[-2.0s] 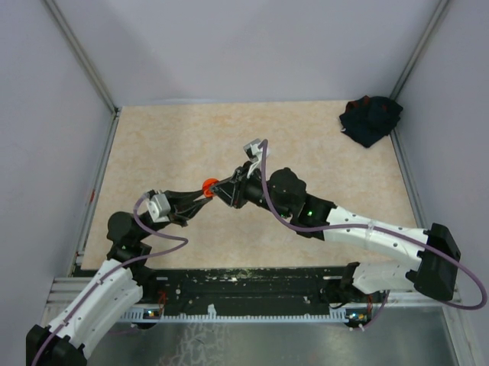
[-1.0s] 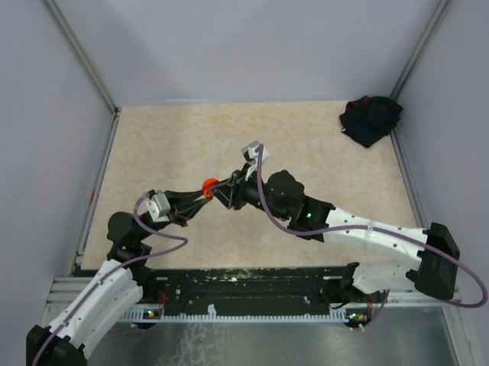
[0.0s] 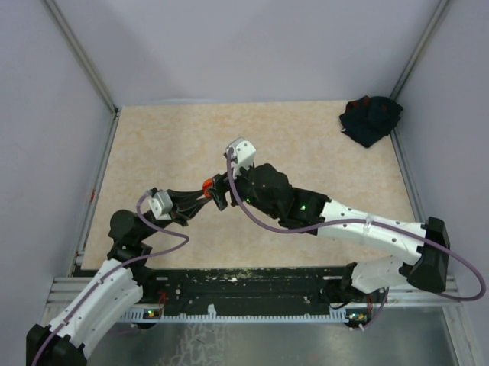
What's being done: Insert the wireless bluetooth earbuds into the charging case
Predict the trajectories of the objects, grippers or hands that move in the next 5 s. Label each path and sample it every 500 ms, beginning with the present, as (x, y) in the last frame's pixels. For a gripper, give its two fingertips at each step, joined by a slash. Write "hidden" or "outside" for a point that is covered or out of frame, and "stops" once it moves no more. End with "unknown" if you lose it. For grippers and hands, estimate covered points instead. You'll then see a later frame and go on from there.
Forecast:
robot's right gripper: (207, 188)/(227, 174) (214, 184)/(235, 171) (215, 182)/(240, 168) (264, 173)/(288, 166) (276, 178)/(292, 174) (280, 184)/(289, 182) (278, 177)/(285, 175) (280, 178)/(285, 177) (280, 177)/(284, 177) (277, 178)/(282, 177) (275, 176)/(278, 176)

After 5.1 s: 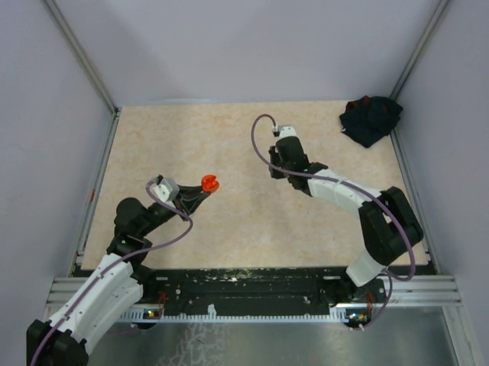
robot's right gripper: (271, 168)/(274, 167) (252, 159)/(255, 159) (225, 172)/(227, 171) (206, 183)/(208, 182) (201, 188)/(203, 187) (200, 190)/(202, 189) (201, 190)/(203, 189) (202, 189)/(204, 188) (201, 190)/(203, 189) (203, 190)/(205, 188) (207, 189)/(211, 187)

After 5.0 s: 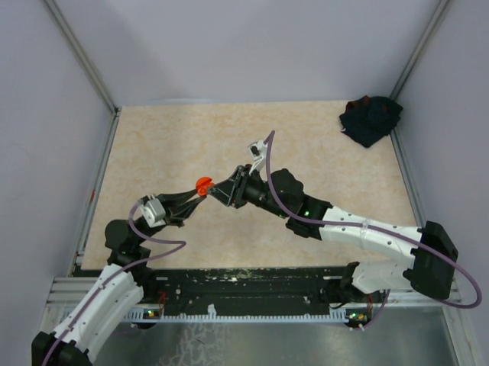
orange charging case: (204, 186) (205, 185) (205, 185) (205, 185) (206, 186) (207, 187) (212, 194) (215, 199) (216, 199) (215, 199) (209, 191)
orange earbud: (202, 190) (203, 189) (203, 189) (203, 189) (205, 190) (206, 190) (211, 195) hidden hidden hidden hidden
orange earbud: (209, 186) (210, 185) (210, 185) (210, 185) (211, 186) (212, 187) (217, 193) hidden hidden hidden hidden
robot's left gripper: (204, 191)/(205, 194) (203, 190)/(205, 193) (203, 190)/(205, 193) (204, 190)/(206, 193) (205, 192)/(207, 194) (205, 192)/(207, 194) (211, 199)/(213, 202) (213, 203)/(214, 206) (214, 202)/(215, 205) (214, 197)/(215, 200) (208, 189)/(210, 189)
robot's right gripper: (207, 189)/(211, 187) (207, 192)/(212, 190) (203, 196)/(208, 193) (195, 200)/(201, 195) (189, 197)/(195, 192) (203, 193)/(211, 183) (214, 191)/(226, 176) (211, 209)/(219, 193) (213, 210)/(219, 193) (220, 201)/(230, 183) (255, 196)/(272, 181)

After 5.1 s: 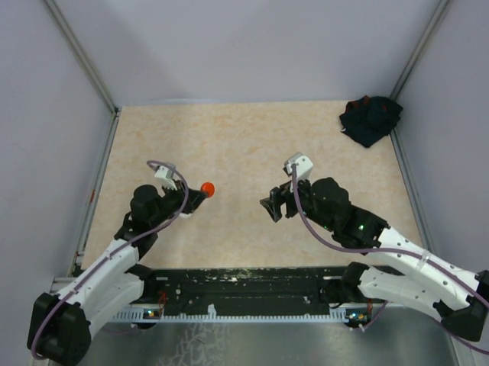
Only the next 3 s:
orange charging case: (207, 189) (201, 207) (200, 212) stops
robot's left gripper: (205, 192)/(207, 193) (200, 210)/(202, 210) (198, 215)/(202, 213) (192, 217)/(204, 212) (179, 199)/(200, 196) (156, 194)/(179, 196) (151, 196)/(174, 197)
robot's right gripper: (261, 199)/(279, 185) (268, 207)/(287, 194) (270, 206)/(289, 194) (277, 207)/(298, 197) (312, 193)/(343, 187) (335, 192)/(367, 192) (336, 191)/(368, 192)

